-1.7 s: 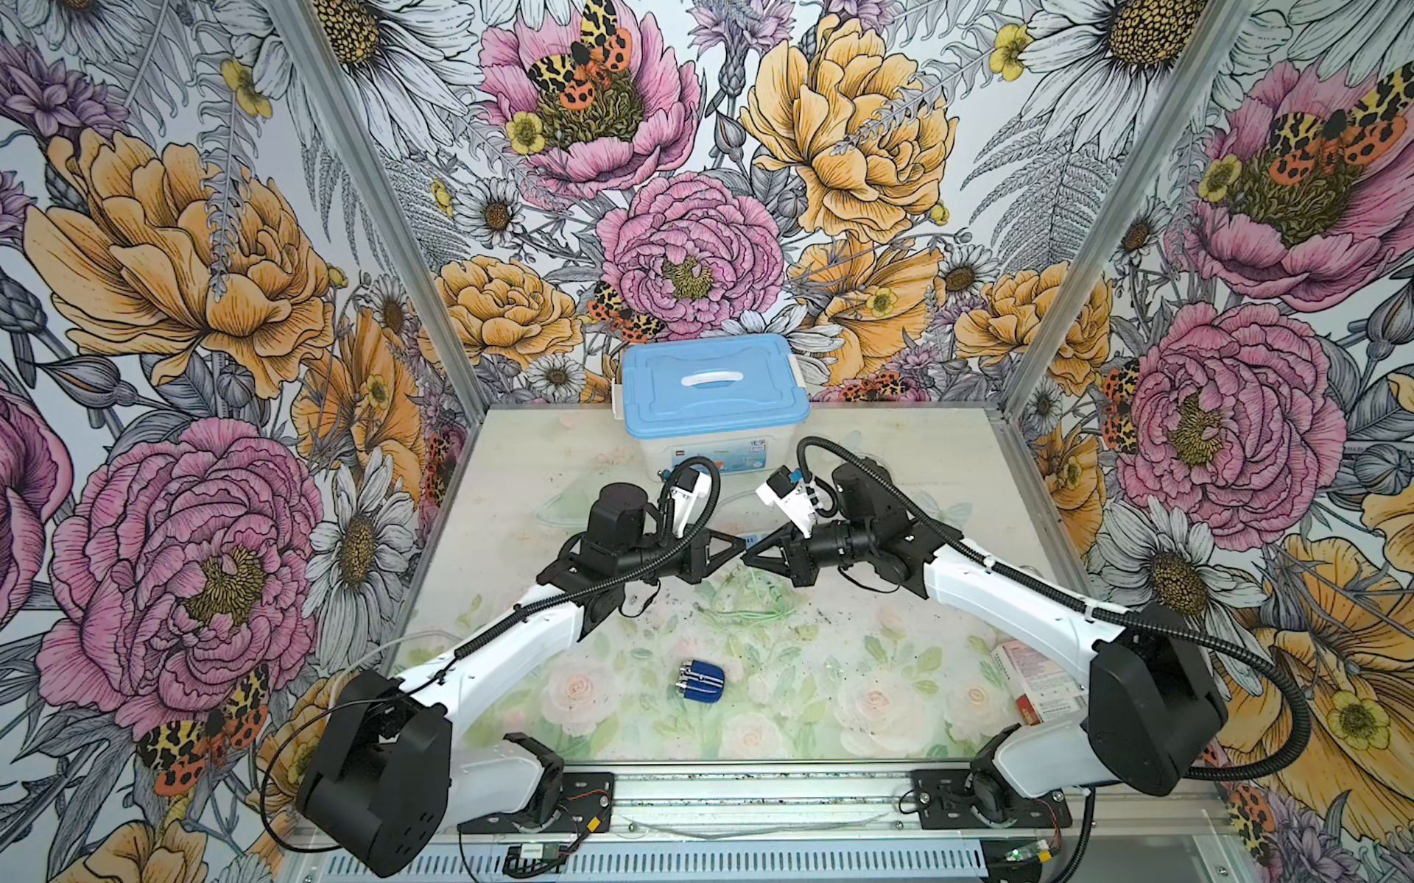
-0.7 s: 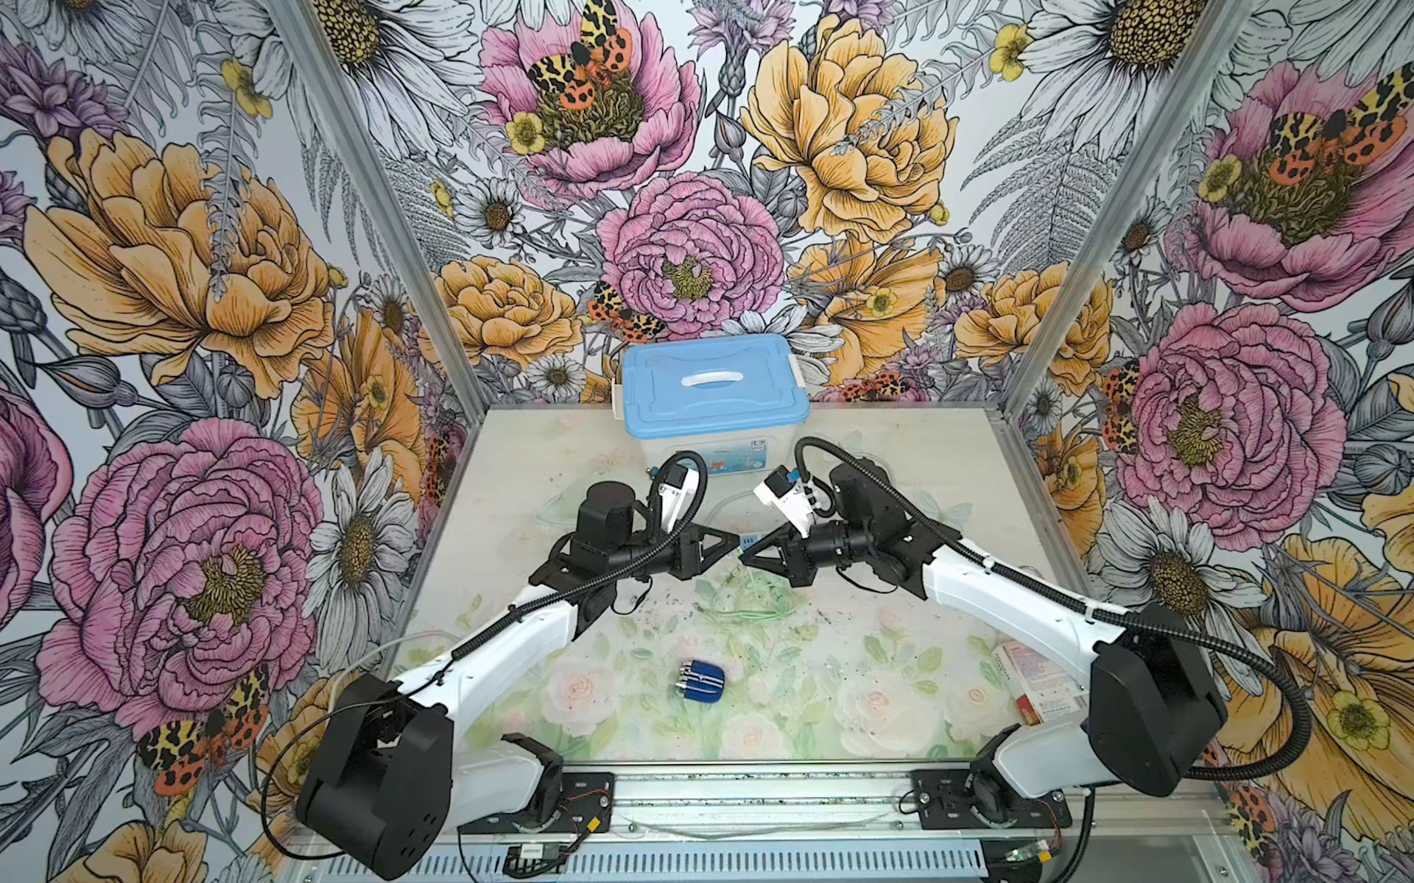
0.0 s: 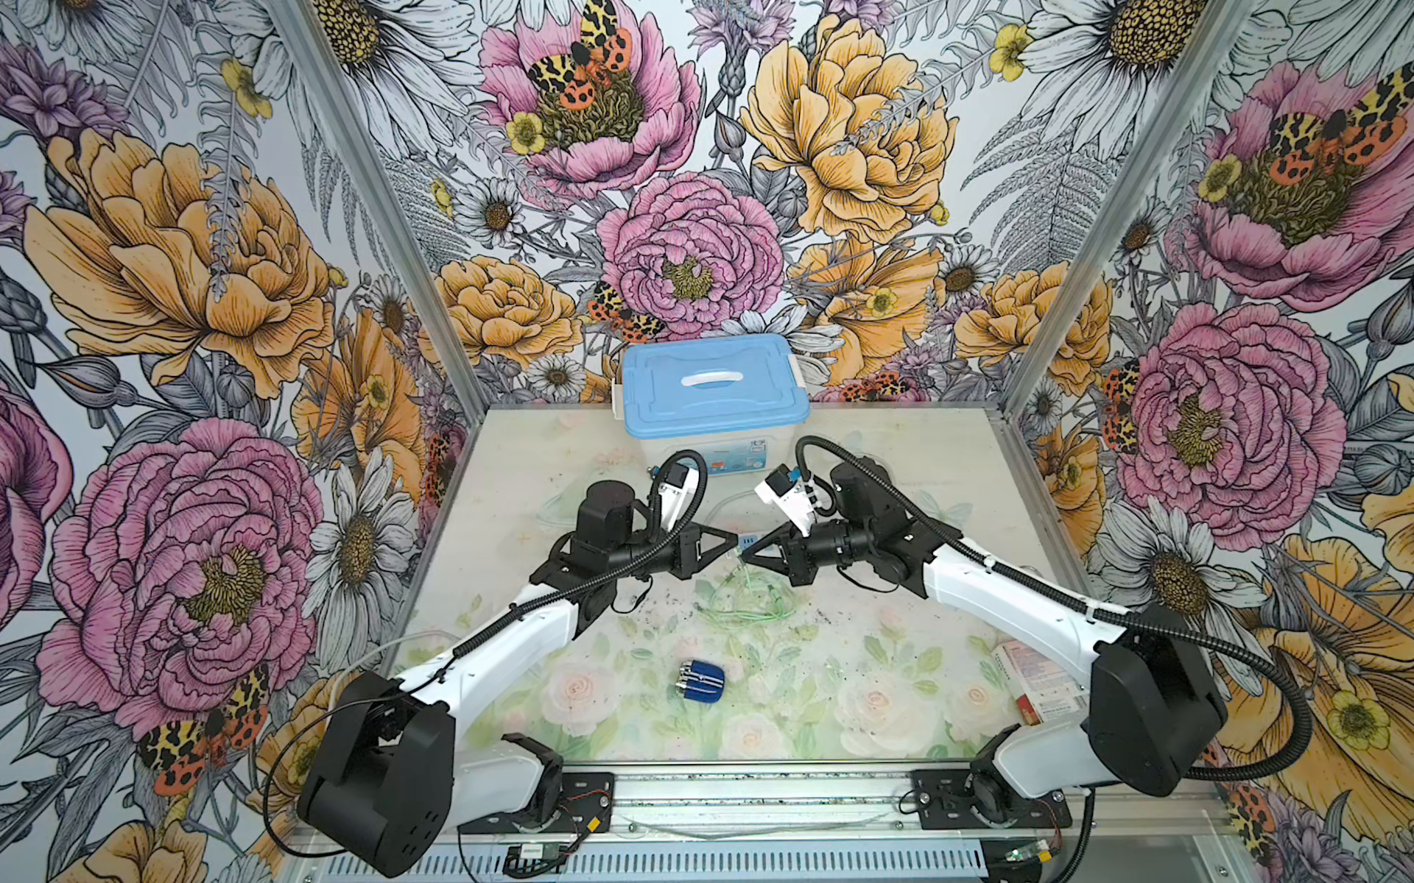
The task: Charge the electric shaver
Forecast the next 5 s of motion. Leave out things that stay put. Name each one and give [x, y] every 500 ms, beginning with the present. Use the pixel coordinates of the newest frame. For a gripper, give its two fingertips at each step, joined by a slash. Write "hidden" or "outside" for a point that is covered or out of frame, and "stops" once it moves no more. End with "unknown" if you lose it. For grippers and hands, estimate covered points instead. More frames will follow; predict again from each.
robot's left gripper: [736, 540]/[737, 540] [738, 544]/[738, 544] [738, 545]/[739, 546] [741, 546]/[742, 547] [739, 544]/[740, 545] [737, 543]/[738, 543] [719, 544]/[738, 553] [684, 588]/[717, 645] [696, 637]/[697, 702] [704, 652]/[696, 716] [702, 651]/[695, 713]
robot's right gripper: [743, 557]/[743, 557] [744, 565]/[747, 558] [743, 567]/[745, 560] [738, 560]/[740, 554] [738, 559]/[739, 557] [739, 559]/[740, 555] [745, 557]/[746, 556] [767, 582]/[768, 581] [771, 589]/[773, 587] stops

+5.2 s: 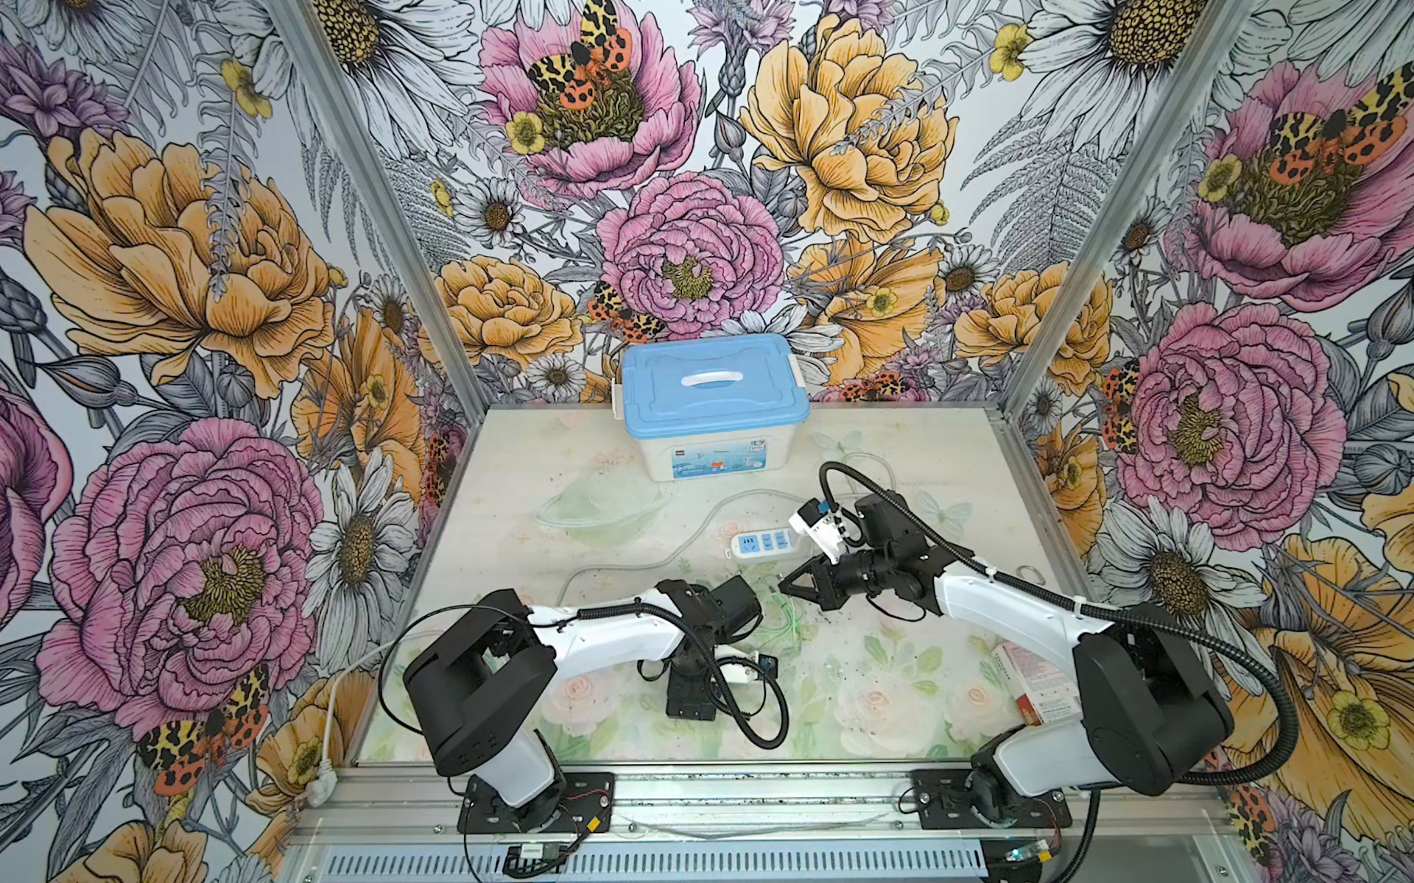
light green charging cable: [787, 603] [787, 603] [785, 601] [782, 600] [784, 608] [787, 611] [787, 611] [787, 611] [787, 612] [791, 622] [798, 634]
robot's left gripper: [703, 654]/[696, 715] [699, 672]/[697, 703] [700, 619]/[708, 655] [696, 616]/[704, 653] [703, 618]/[707, 656] [708, 614]/[713, 652] [710, 617]/[714, 656] [707, 616]/[711, 655] [709, 619]/[710, 658] [724, 634]/[716, 672] [739, 646]/[725, 683]
robot's right gripper: [782, 587]/[783, 585] [785, 582]/[787, 581] [786, 580]/[787, 579] [761, 604]/[762, 602] [748, 638]/[749, 636] [744, 645]/[745, 643] [742, 647]/[743, 645] [740, 651]/[741, 649] [740, 655]/[740, 654] [750, 670]/[751, 669] [761, 683]/[762, 682]

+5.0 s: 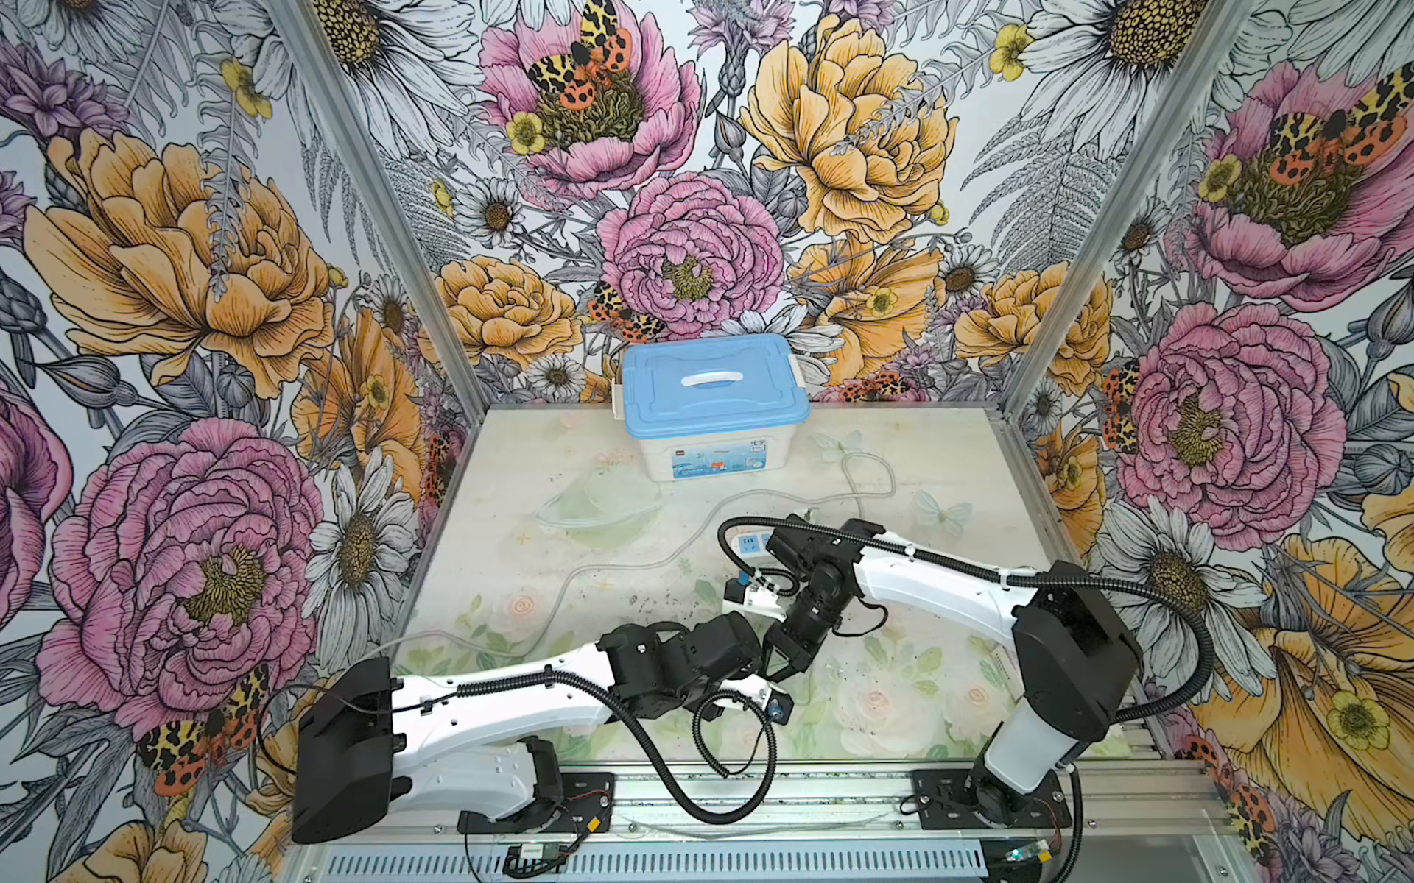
robot's left gripper: [739, 646]/[725, 683] [741, 647]/[727, 684] [745, 645]/[733, 682] [747, 643]/[736, 680] [745, 637]/[738, 674] [758, 641]/[760, 681] [722, 643]/[723, 680] [724, 629]/[727, 664] [731, 605]/[737, 665] [658, 532]/[700, 577] [511, 542]/[572, 529]
robot's right gripper: [761, 683]/[762, 682] [762, 682]/[762, 681] [764, 678]/[765, 677] [766, 676]/[767, 674] [765, 666]/[766, 664] [759, 608]/[764, 602] [806, 573]/[816, 566] [847, 544]/[860, 538] [888, 530]/[904, 529] [898, 520]/[956, 527] [935, 524]/[994, 536]

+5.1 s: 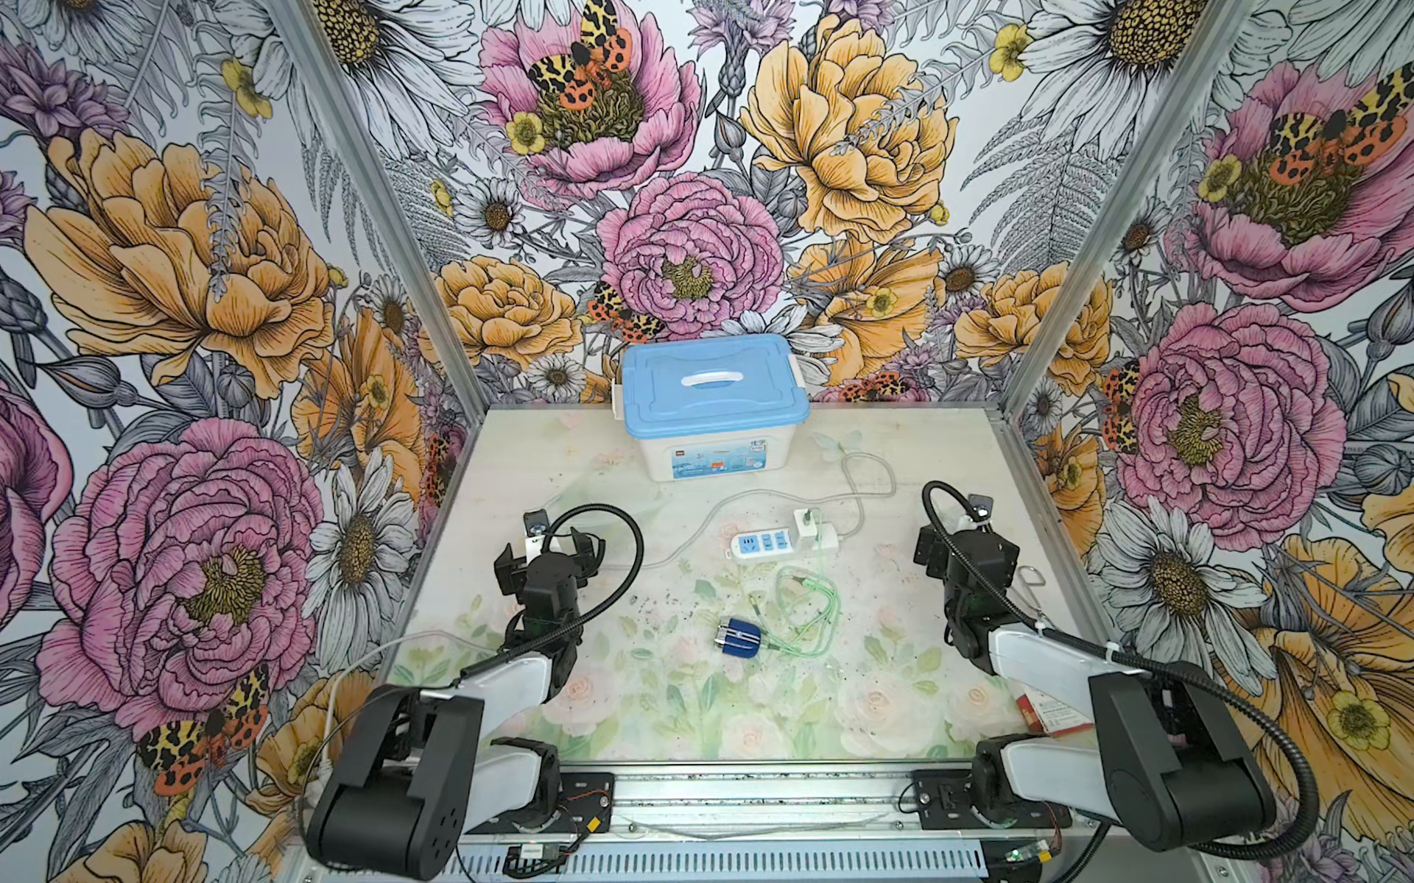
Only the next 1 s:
robot's left gripper: [510, 546]/[570, 531] [517, 519]/[574, 508] [518, 518]/[575, 507]

